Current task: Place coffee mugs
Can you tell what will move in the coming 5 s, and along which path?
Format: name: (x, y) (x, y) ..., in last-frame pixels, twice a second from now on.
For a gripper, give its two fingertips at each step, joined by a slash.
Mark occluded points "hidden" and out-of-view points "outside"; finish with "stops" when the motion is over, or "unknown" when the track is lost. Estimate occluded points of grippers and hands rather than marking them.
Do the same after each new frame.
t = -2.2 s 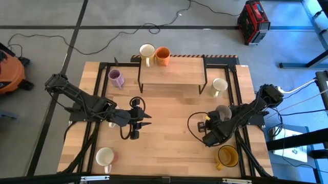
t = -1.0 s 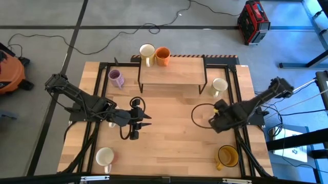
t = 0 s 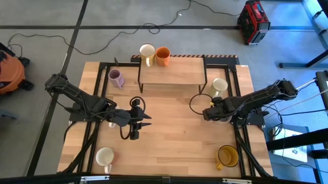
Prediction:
light grey patterned mug: (221, 115) (213, 116) (200, 121) hidden hidden (200, 122) (200, 122) (200, 122) (200, 122) (198, 122) (194, 119)
robot's right gripper: (213, 115)/(216, 115) (205, 118)/(205, 118) (197, 126)/(197, 126) (197, 129)/(198, 128) (198, 129)/(200, 125) (205, 135)/(209, 132) (201, 134)/(207, 131) (201, 135)/(208, 133) (201, 133)/(205, 132) (202, 133)/(203, 132) (198, 126)/(199, 126)

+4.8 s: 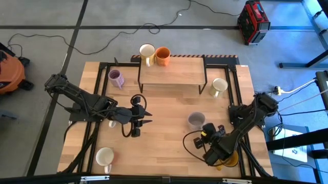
light grey patterned mug: (196, 122) (191, 115) (186, 103) (183, 80) (180, 61) (179, 60) stops
robot's left gripper: (152, 116)/(152, 121) (151, 119)/(151, 124) (147, 120)/(146, 125) (144, 115)/(144, 120) (144, 114)/(144, 119) stops
robot's right gripper: (201, 130)/(202, 130) (196, 123)/(197, 122) (191, 112)/(192, 111) (192, 84)/(193, 83) (184, 68)/(185, 68) (183, 67)/(184, 66) (181, 66)/(182, 66) (179, 66)/(181, 66) (177, 68)/(181, 66) (179, 64)/(184, 62) (176, 89)/(179, 85)

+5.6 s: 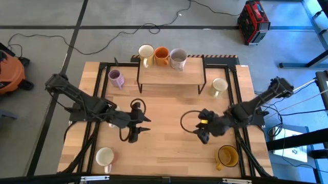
teal mug with white interior: (114, 115) hidden hidden hidden hidden hidden hidden (167, 125) hidden hidden (167, 125)
robot's left gripper: (151, 122)/(150, 130) (124, 119)/(126, 124) (115, 113)/(117, 118) (115, 116)/(117, 122) (122, 123)/(122, 123) (146, 125)/(146, 126) (167, 130)/(167, 131) (170, 129)/(171, 131) (169, 128)/(171, 132) (161, 124)/(161, 130) (142, 120)/(141, 126)
robot's right gripper: (193, 131)/(196, 127) (195, 132)/(198, 127) (193, 130)/(196, 125) (193, 130)/(196, 126) (193, 130)/(196, 125) (194, 134)/(197, 128) (200, 141)/(202, 134) (202, 141)/(204, 135) (202, 142)/(204, 135) (196, 145)/(198, 139) (176, 146)/(179, 139)

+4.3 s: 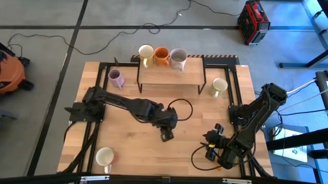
robot's left gripper: (168, 123)/(170, 128) (148, 124)/(147, 130) (139, 123)/(139, 128) (140, 127)/(139, 132) (141, 126)/(141, 131) (142, 125)/(141, 130) stops
robot's right gripper: (200, 143)/(203, 136) (184, 146)/(185, 140) (167, 142)/(170, 136) (161, 139)/(165, 134) (159, 136)/(163, 132) (164, 135)/(164, 135) (165, 141)/(166, 140) (167, 145)/(170, 139) (168, 140)/(172, 135) (166, 133)/(171, 129) (169, 133)/(171, 130)

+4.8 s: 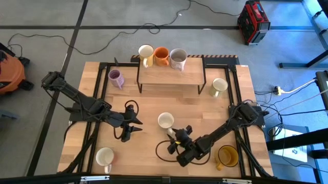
teal mug with white interior: (166, 122) (173, 123) (179, 123) (185, 117) (187, 102) (190, 87) (193, 74) (195, 64) (196, 58) stops
robot's left gripper: (143, 125)/(142, 130) (143, 122)/(143, 127) (143, 122)/(143, 127) (142, 125)/(142, 130) (139, 124)/(138, 129) (139, 123)/(138, 128) (141, 116)/(141, 121) (142, 111)/(142, 116) (142, 107)/(143, 112) stops
robot's right gripper: (168, 134)/(172, 130) (170, 132)/(170, 131) (170, 134)/(171, 133) (173, 129)/(173, 129) (179, 121)/(179, 121) (180, 106)/(180, 106) (187, 87)/(187, 87) (191, 75)/(191, 75) (192, 69)/(192, 69) stops

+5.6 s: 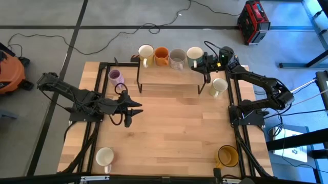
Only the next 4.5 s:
robot's left gripper: (142, 106)/(143, 110) (143, 106)/(144, 110) (143, 106)/(144, 110) (143, 106)/(144, 110) (143, 106)/(144, 110) (143, 110)/(143, 115) (143, 114)/(142, 119) stops
robot's right gripper: (192, 68)/(192, 68) (192, 68)/(192, 67) (192, 68)/(192, 66) (196, 70)/(197, 65) (202, 79)/(204, 74) (189, 99)/(190, 94) (185, 129)/(187, 125) (194, 143)/(196, 139) (209, 157)/(214, 154) (217, 162)/(222, 159)

